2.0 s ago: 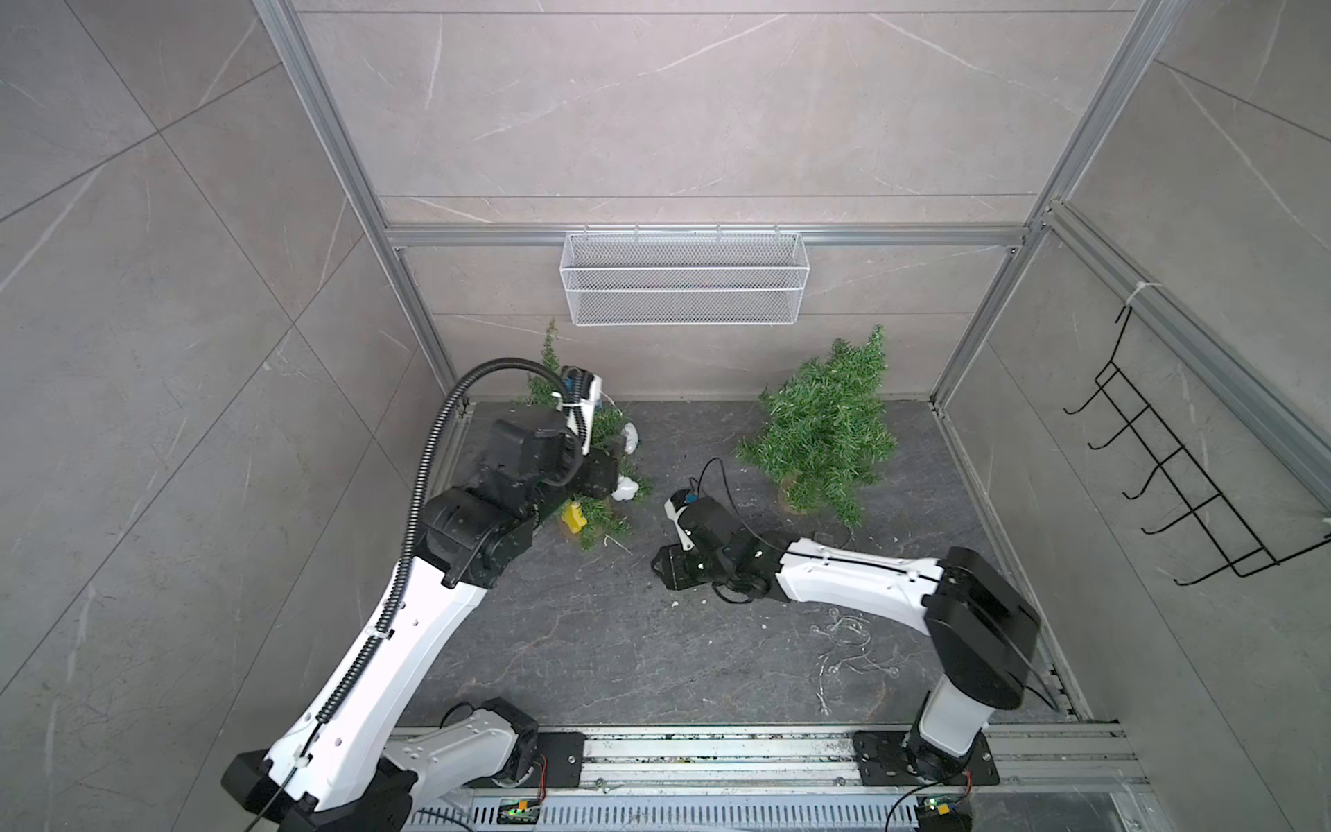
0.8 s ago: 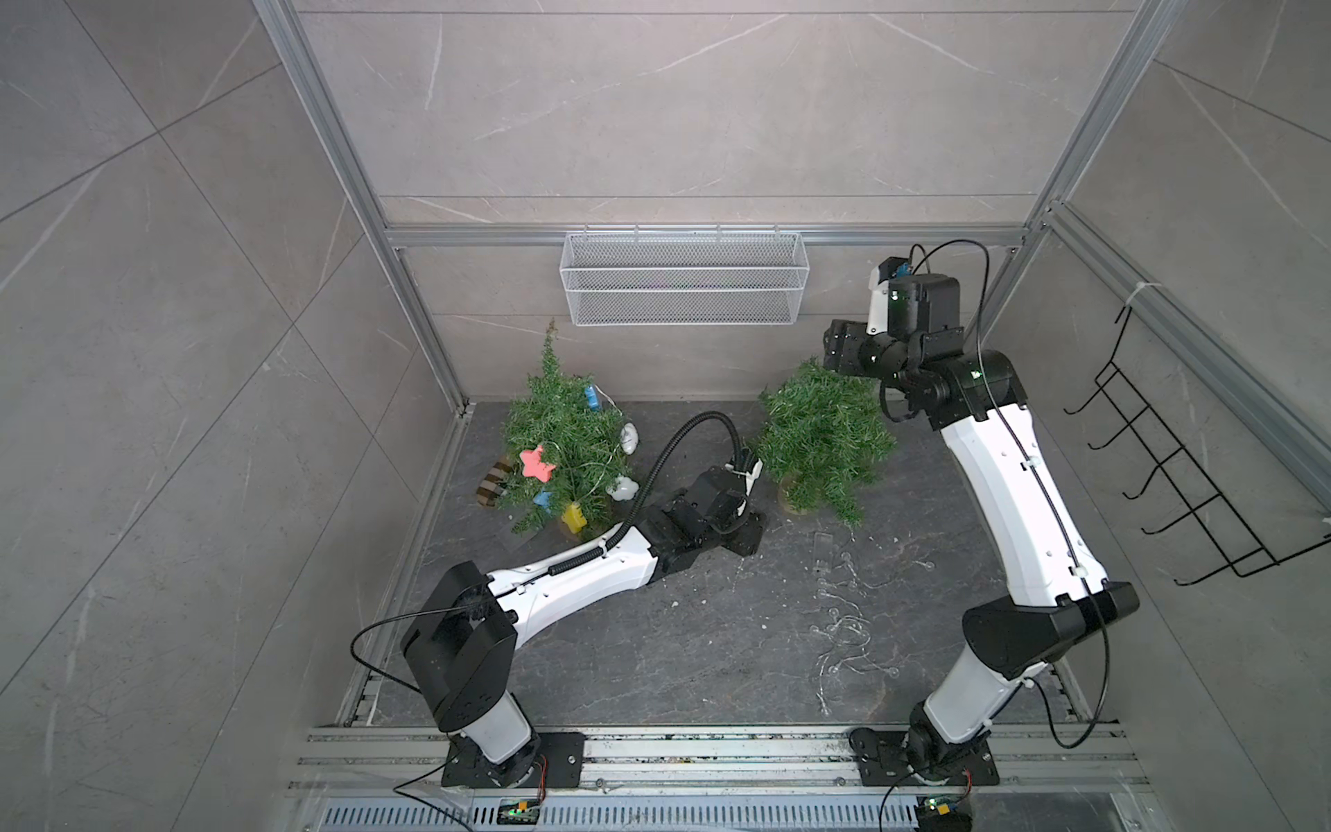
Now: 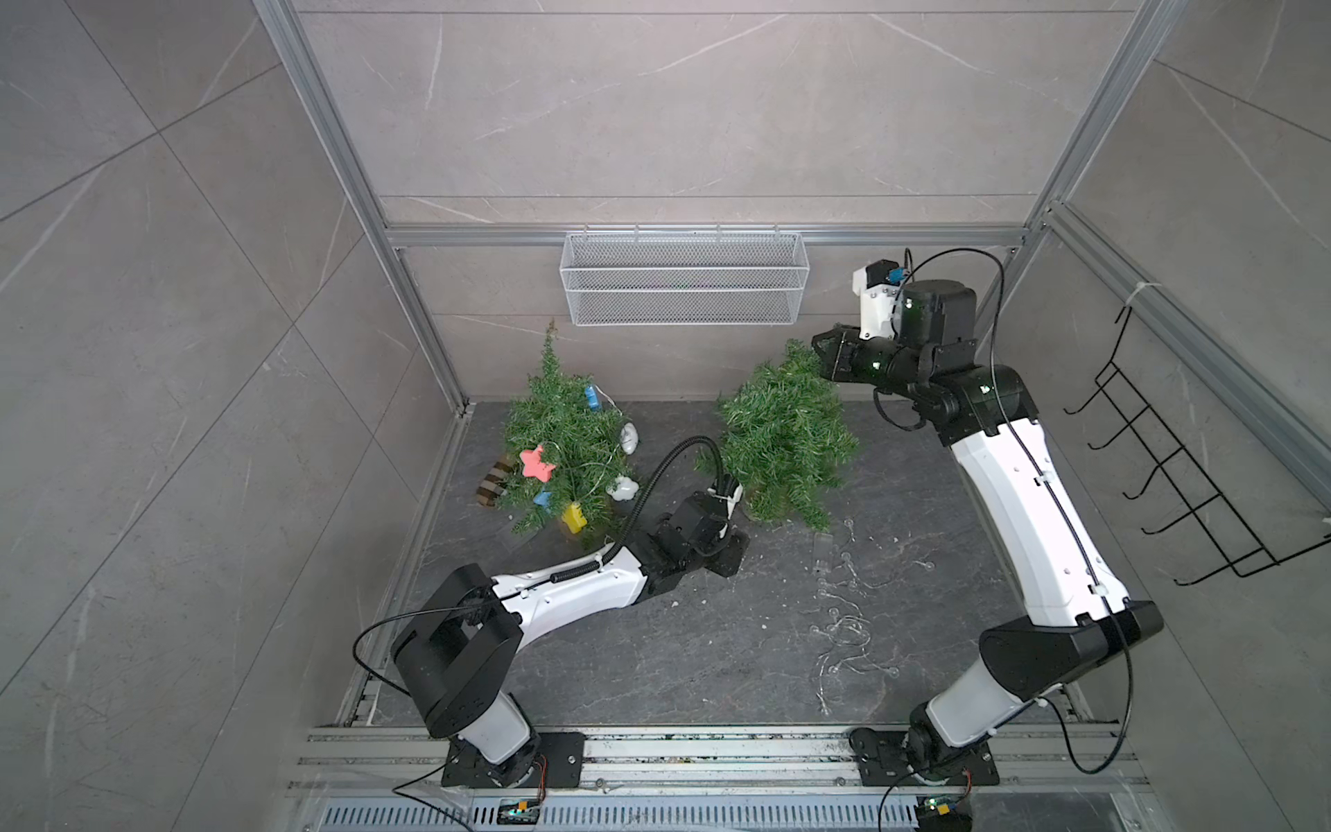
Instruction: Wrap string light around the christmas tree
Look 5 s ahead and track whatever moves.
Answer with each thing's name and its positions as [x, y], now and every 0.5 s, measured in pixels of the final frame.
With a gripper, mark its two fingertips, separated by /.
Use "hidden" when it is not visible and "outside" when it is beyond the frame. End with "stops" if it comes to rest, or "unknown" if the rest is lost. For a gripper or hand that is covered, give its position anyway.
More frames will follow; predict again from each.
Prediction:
undecorated green christmas tree: [786, 441] [765, 466] stops
robot's left gripper: [719, 530]/[747, 542] [706, 546]/[734, 558] [695, 550]/[723, 563] [721, 580]/[747, 599] [719, 583]/[746, 603] [721, 584]/[747, 603] [726, 583]/[753, 601] [726, 581]/[753, 599] [723, 565]/[751, 583] [761, 551]/[793, 577] [811, 543]/[839, 574]
robot's right gripper: [815, 341]/[817, 341] [787, 373]/[803, 374] [816, 418]/[845, 418] [849, 568]/[864, 574] [854, 576]/[868, 586] [852, 571]/[885, 585] [806, 551]/[843, 557] [811, 551]/[838, 554] [830, 559]/[847, 561] [864, 508]/[881, 512] [828, 482]/[838, 485]

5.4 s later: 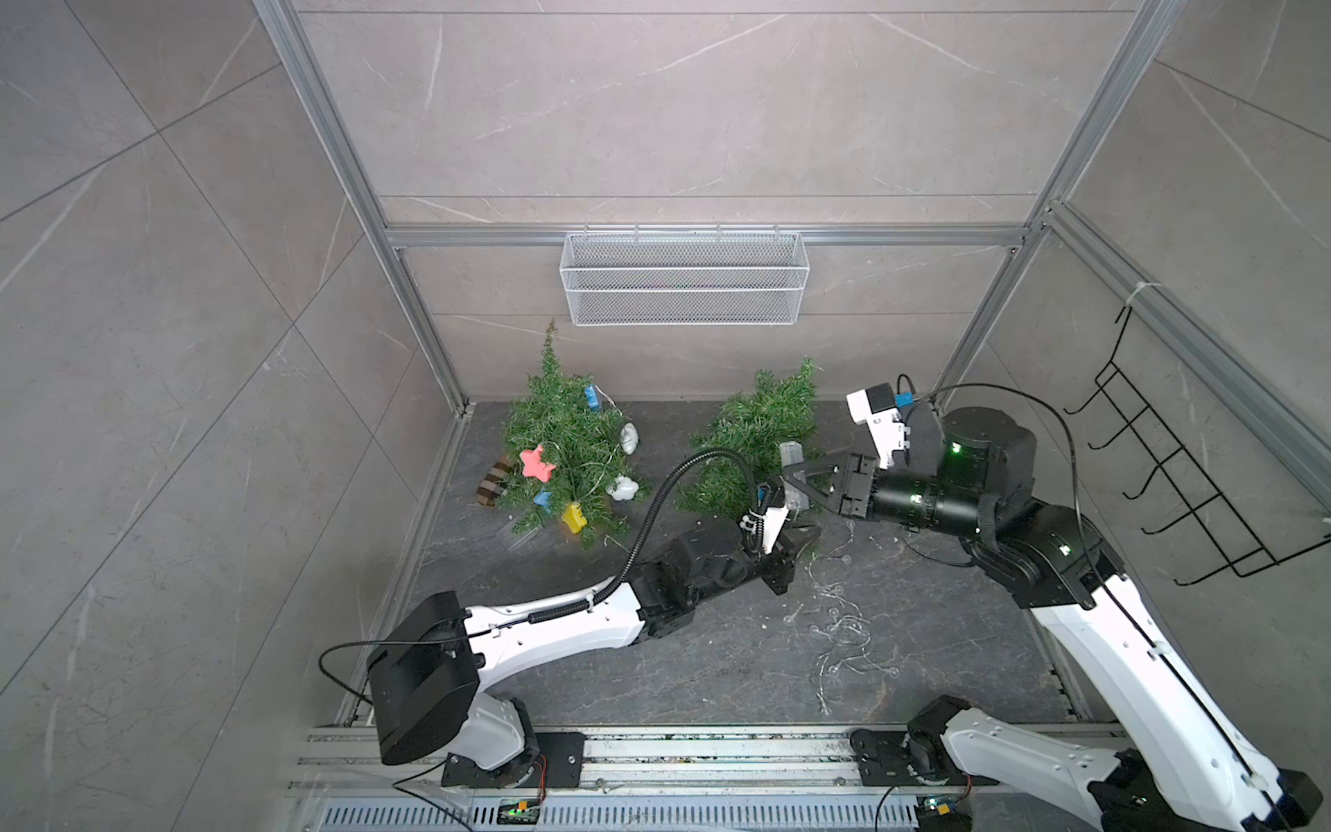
clear string light: [840, 614] [830, 619] [821, 626] [818, 628] [816, 628] [813, 627] [811, 626] [807, 624] [801, 624] [817, 616] [821, 614]
robot's left gripper: [817, 528]/[822, 533] [751, 545]/[752, 546] [705, 535]/[706, 536] [675, 487]/[676, 487] [666, 445]/[667, 445] [661, 436]/[663, 436] [652, 438]/[654, 438] [652, 439]/[653, 440] [661, 444]/[662, 444] [669, 436]/[670, 437] [675, 425]/[676, 425]
robot's right gripper: [783, 473]/[791, 475] [702, 465]/[710, 464] [626, 502]/[653, 499] [733, 499]/[758, 490] [755, 619]/[780, 598] [690, 605]/[715, 579] [698, 597]/[727, 574] [690, 567]/[714, 550] [746, 557]/[747, 556] [821, 542]/[823, 541] [833, 527]/[834, 526]

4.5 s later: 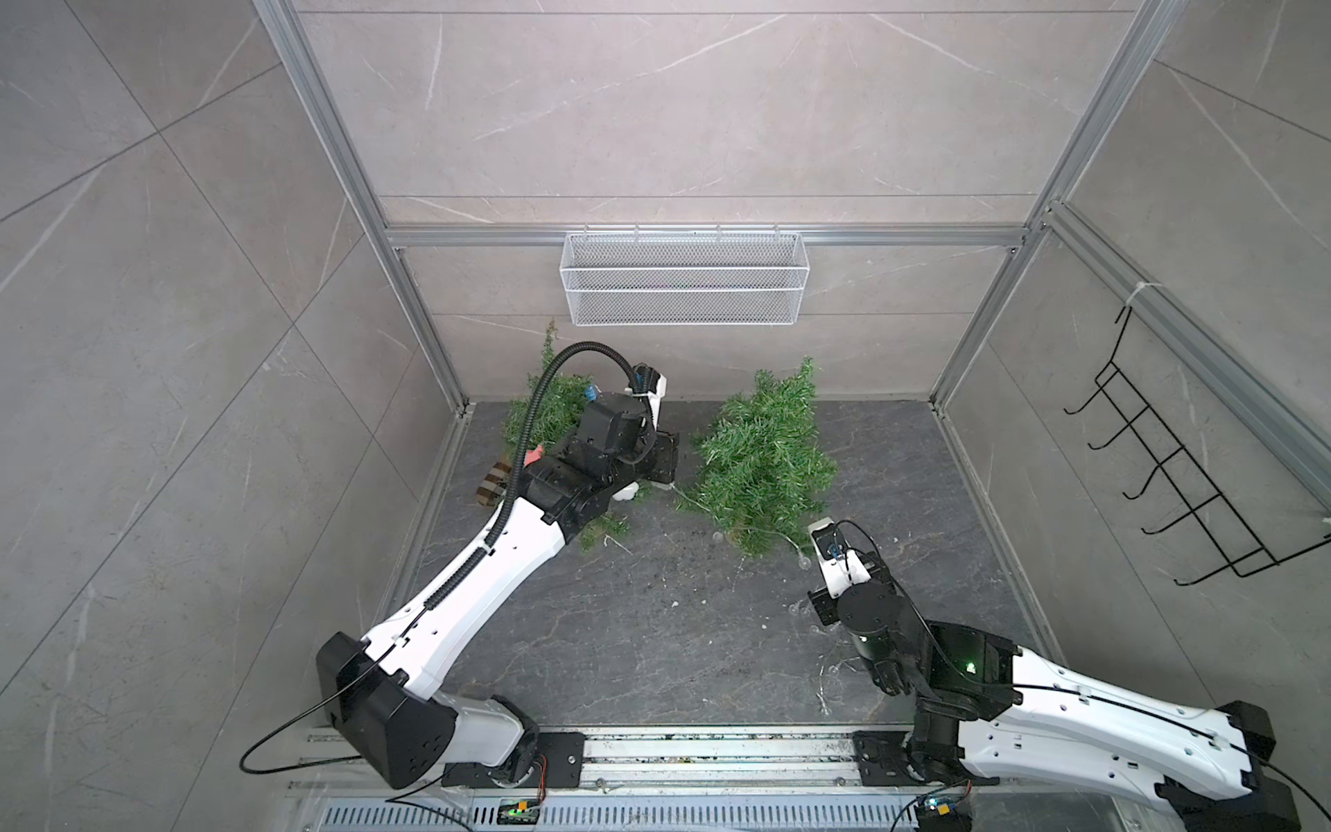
clear string light: [817, 616] [821, 614] [828, 612] [830, 612] [830, 614] [832, 617] [834, 621] [836, 624] [839, 621] [851, 590] [870, 463]
robot's left gripper: [669, 436]/[670, 437] [675, 425]/[676, 425] [705, 441]/[706, 441] [709, 436]/[710, 436] [686, 446]/[706, 449] [682, 442]/[707, 446] [681, 435]/[705, 440] [690, 458]/[715, 464] [703, 465]/[728, 473] [684, 419]/[712, 426] [668, 347]/[697, 351]
robot's right gripper: [821, 542]/[823, 541] [833, 527]/[834, 526] [822, 527]/[824, 526] [817, 475]/[820, 474] [791, 521]/[826, 510] [808, 563]/[845, 554] [809, 584]/[845, 584] [827, 612]/[866, 619] [840, 634]/[876, 641] [878, 569]/[880, 570] [931, 347]/[933, 347]

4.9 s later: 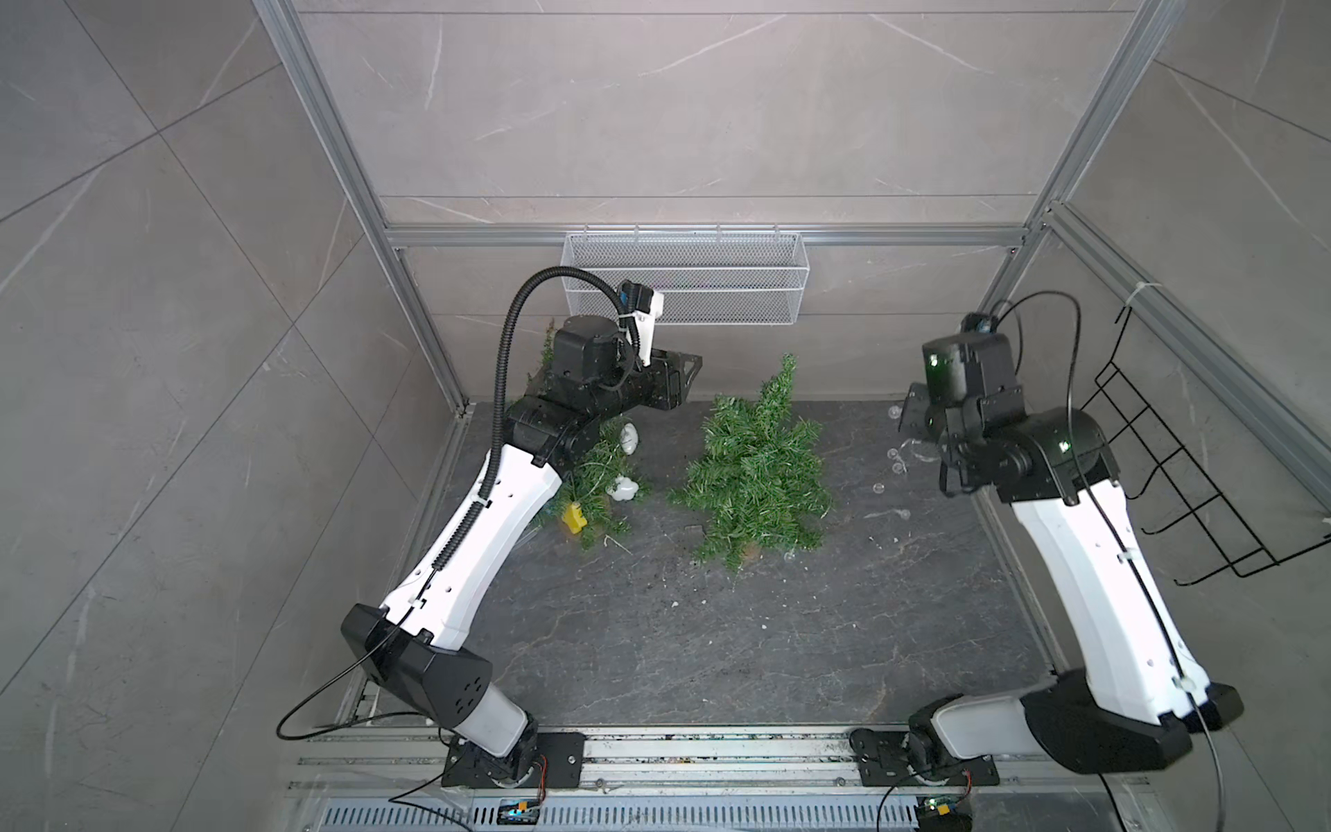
clear string light: [888, 480] [800, 391] [745, 332] [740, 318] [740, 314] [730, 322] [730, 322] [724, 315] [721, 310] [716, 310] [708, 337]
robot's left gripper: [670, 356]/[700, 361] [677, 324]/[707, 331] [699, 348]/[725, 357] [729, 366]/[754, 376] [740, 365]/[760, 375] [729, 364]/[745, 374] [749, 358]/[764, 365] [754, 371]/[760, 372] [741, 329]/[742, 329] [730, 352]/[730, 352] [717, 351]/[718, 351]
robot's right gripper: [937, 399]/[939, 399] [827, 278]/[828, 278] [745, 253]/[745, 253] [742, 225]/[742, 226] [740, 221]/[741, 221] [727, 241]/[728, 242] [726, 238]/[726, 239] [723, 235]/[724, 235] [731, 231]/[731, 231] [722, 240]/[722, 241] [706, 275]/[707, 275]

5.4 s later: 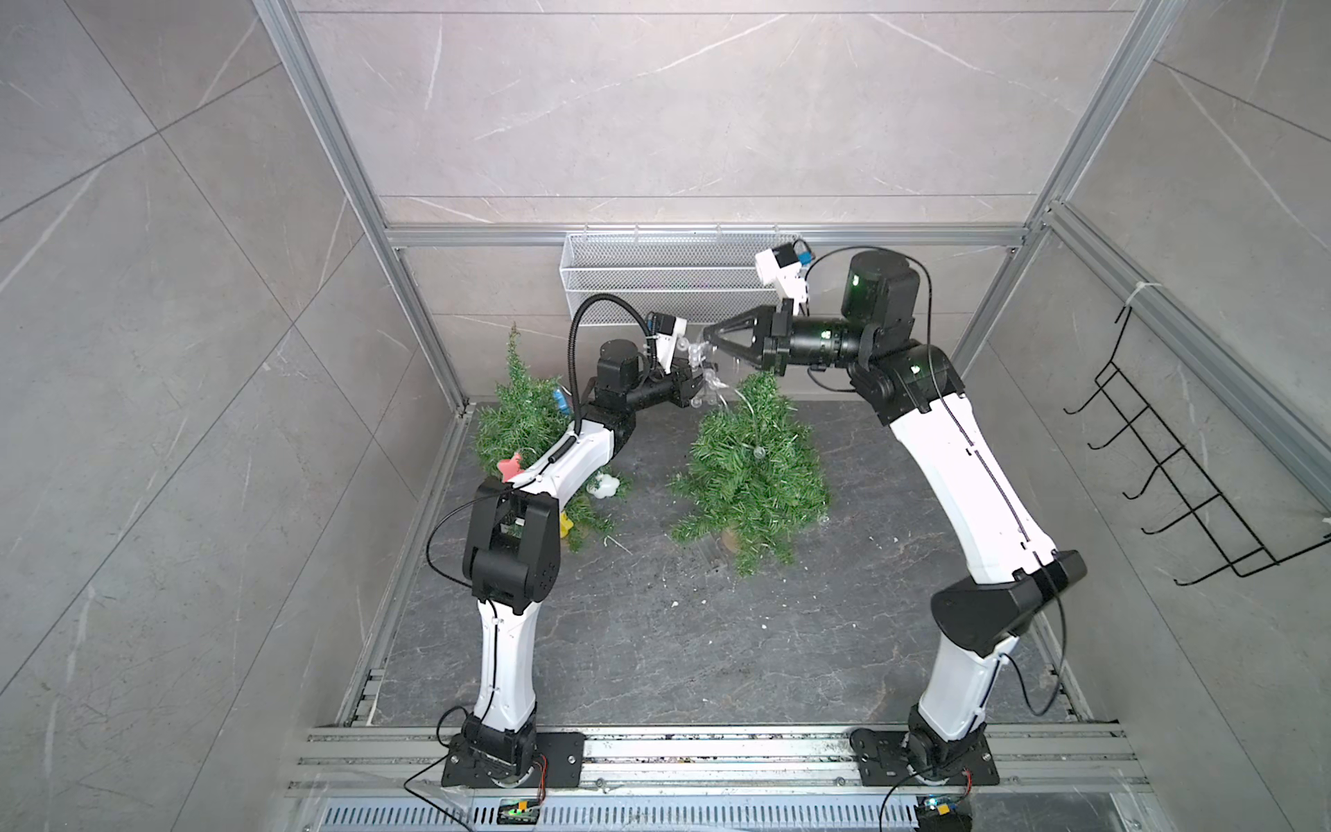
clear string light: [711, 379] [716, 407] [720, 435] [724, 459] [725, 465] [726, 475] [724, 489] stops
robot's left gripper: [715, 365]/[715, 366] [718, 364]/[718, 364] [714, 375]/[715, 375] [711, 380]/[712, 380] [710, 380]/[710, 380] [708, 381]/[709, 381] [713, 382]/[713, 382] [716, 382]/[716, 383] [693, 383]/[701, 386] [681, 369]/[699, 376] [694, 390]/[713, 401]
robot's right gripper: [704, 336]/[704, 337] [716, 371]/[716, 371] [736, 460]/[742, 462] [759, 494]/[769, 490] [744, 508]/[762, 503] [737, 482]/[739, 482] [719, 459]/[720, 459] [741, 493]/[741, 492] [762, 498]/[763, 498] stops

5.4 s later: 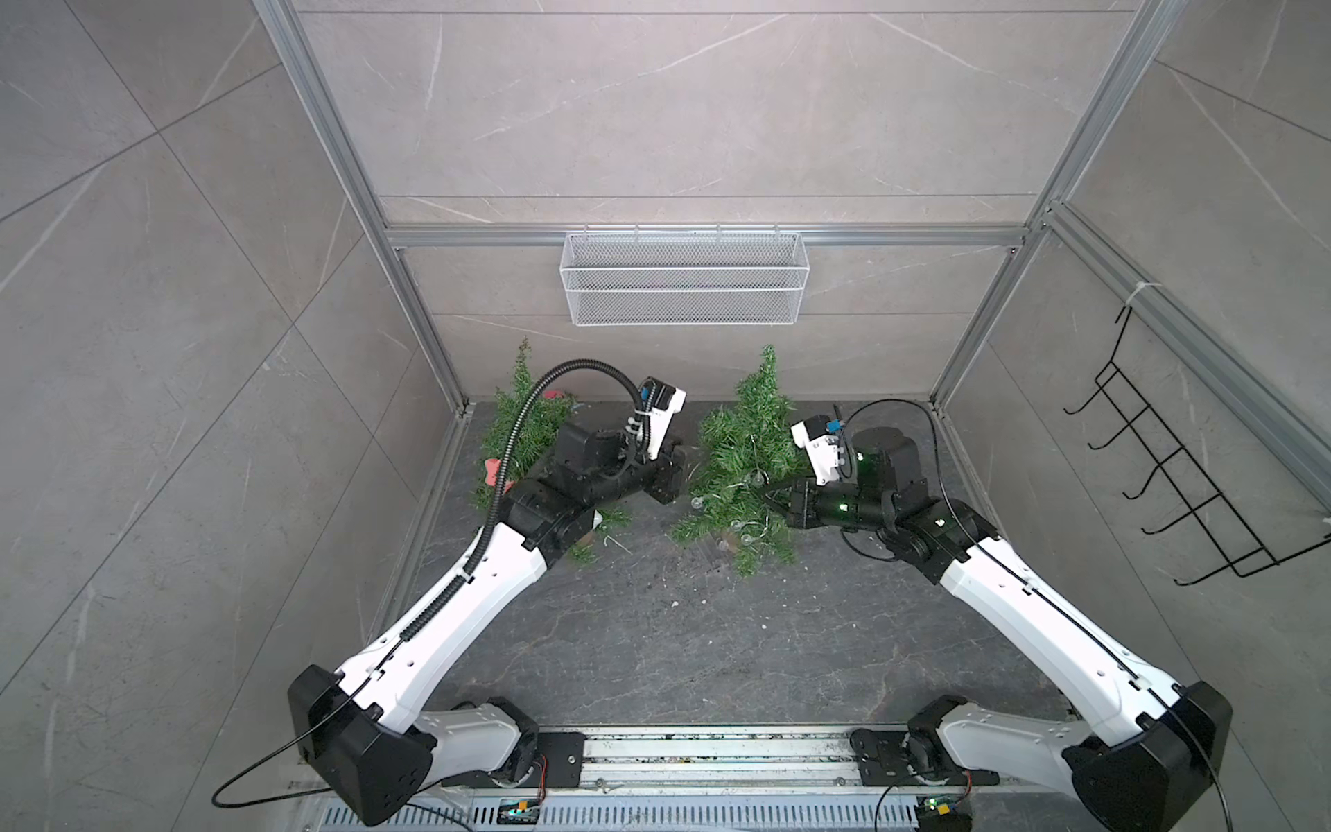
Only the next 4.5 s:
clear string light: [730, 497] [727, 496] [724, 494] [722, 498] [725, 520] [724, 520] [720, 523] [718, 524] stops
robot's left gripper: [687, 443]/[710, 457] [705, 488]/[726, 502] [711, 471]/[712, 472] [680, 473]/[681, 474] [697, 499]/[698, 500] [708, 475]/[710, 475] [721, 494]/[722, 495] [720, 501]/[721, 502] [719, 510]/[720, 511] [723, 517]/[724, 518]
robot's right gripper: [760, 493]/[761, 493] [759, 492]/[760, 492] [760, 496]/[760, 496] [750, 502]/[764, 500] [739, 523]/[754, 518] [738, 533]/[763, 516] [726, 536]/[745, 518] [723, 537]/[735, 521] [718, 528]/[731, 512] [715, 501]/[716, 499]

